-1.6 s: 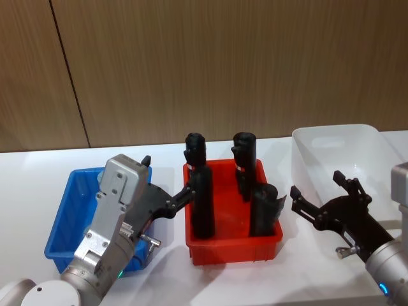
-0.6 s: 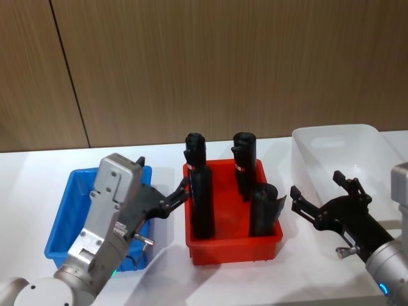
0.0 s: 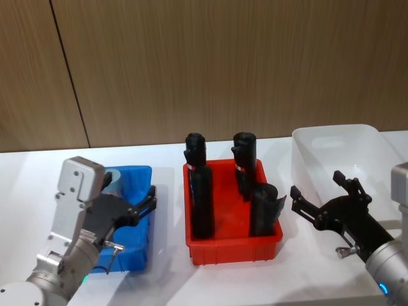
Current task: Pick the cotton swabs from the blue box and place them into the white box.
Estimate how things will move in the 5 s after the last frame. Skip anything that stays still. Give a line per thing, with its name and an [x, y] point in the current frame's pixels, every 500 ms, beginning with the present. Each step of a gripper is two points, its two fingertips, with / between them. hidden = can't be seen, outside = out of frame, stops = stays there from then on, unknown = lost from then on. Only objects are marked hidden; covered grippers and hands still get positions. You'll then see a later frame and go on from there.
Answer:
cotton swab jar with blue lid: hidden hidden hidden [100, 242] [100, 242] [100, 242] [101, 236] [103, 226] [105, 216] [120, 194] [142, 188]
robot's left gripper: [110, 179]/[151, 192] [89, 200]/[130, 208] [79, 220]/[119, 224] [75, 230]/[115, 232] [77, 237]/[116, 239] [79, 241]/[117, 242] [83, 241]/[112, 243] [83, 240]/[109, 241] [88, 216]/[114, 221] [102, 186]/[128, 196] [124, 177]/[148, 190]

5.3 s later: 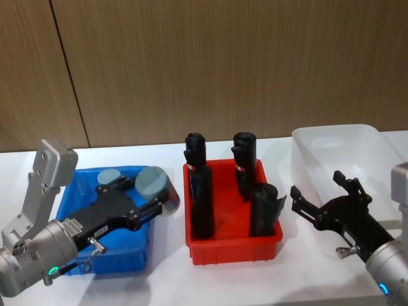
cotton swab jar with blue lid: [157, 191] [180, 208] [191, 218] [197, 222] stops
robot's left gripper: [140, 180]/[161, 195] [166, 195]/[183, 213] [180, 206]/[194, 224] [185, 207]/[199, 225] stops
robot's right gripper: [293, 188]/[334, 173] [293, 188]/[334, 173] [293, 188]/[334, 173] [293, 189]/[333, 174] [280, 200]/[318, 179] [260, 221]/[291, 192] [237, 248]/[262, 211] [219, 264]/[239, 225] [211, 258]/[231, 221] [200, 258]/[220, 220] [189, 255]/[210, 217]

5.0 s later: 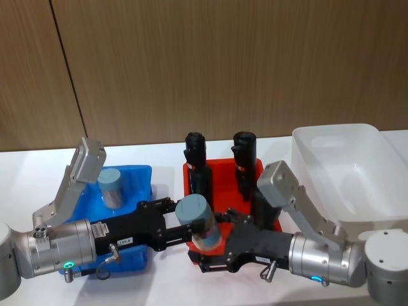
cotton swab jar with blue lid: [198, 222] [198, 222] [195, 222] [203, 219] [225, 212] [257, 201] [304, 179] [341, 158] [359, 166] [375, 223] [377, 224]
robot's left gripper: [187, 208]/[200, 226] [187, 208]/[200, 226] [187, 208]/[200, 226] [183, 203]/[203, 232] stops
robot's right gripper: [189, 255]/[210, 217] [186, 250]/[204, 217] [187, 244]/[200, 220] [185, 244]/[199, 220] [198, 239]/[212, 215] [242, 221]/[258, 201] [291, 197]/[310, 180] [325, 170]/[346, 158] [341, 164]/[362, 155] [338, 166]/[371, 153] [329, 171]/[362, 157]

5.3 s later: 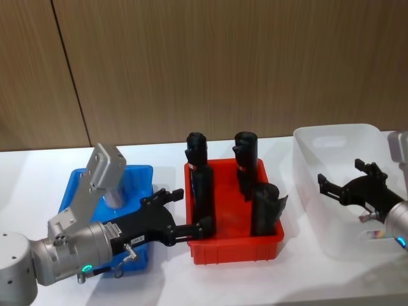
robot's left gripper: [180, 197]/[206, 224] [174, 189]/[205, 214] [167, 180]/[201, 204] [156, 170]/[195, 191] [147, 163]/[189, 182] stops
robot's right gripper: [318, 176]/[353, 161] [303, 183]/[340, 168] [295, 188]/[335, 173] [293, 188]/[334, 173] [293, 188]/[334, 173] [293, 189]/[334, 174] [282, 201]/[320, 185] [264, 208]/[298, 189] [252, 207]/[284, 188] [250, 206]/[279, 188] [254, 199]/[271, 189]

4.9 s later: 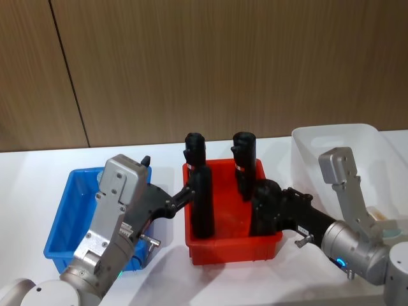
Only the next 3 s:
black garbage bag roll: [264, 211] [263, 206] [275, 168] [305, 131] [329, 129] [336, 153] [342, 171]
robot's right gripper: [254, 200]/[272, 188] [253, 191]/[269, 181] [263, 148]/[282, 138] [301, 106]/[321, 98] [330, 103]/[350, 97] [342, 121]/[362, 116] [339, 130]/[373, 122]

